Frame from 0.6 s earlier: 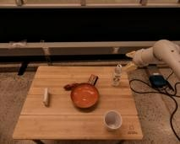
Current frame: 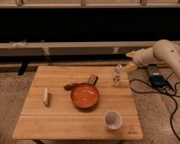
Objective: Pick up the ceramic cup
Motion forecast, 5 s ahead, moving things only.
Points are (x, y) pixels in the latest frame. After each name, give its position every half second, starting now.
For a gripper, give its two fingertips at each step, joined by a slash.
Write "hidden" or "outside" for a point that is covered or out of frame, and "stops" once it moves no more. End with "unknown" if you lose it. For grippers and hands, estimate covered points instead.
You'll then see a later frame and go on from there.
robot's right gripper: (122, 71)/(125, 56) (122, 71)/(125, 56) (122, 71)/(125, 56) (122, 71)/(125, 56) (128, 77)/(130, 60) (136, 96)/(133, 77) (140, 120)/(132, 99) (134, 135)/(123, 115) (129, 134)/(117, 115) (126, 136)/(113, 118) (121, 132)/(112, 120)

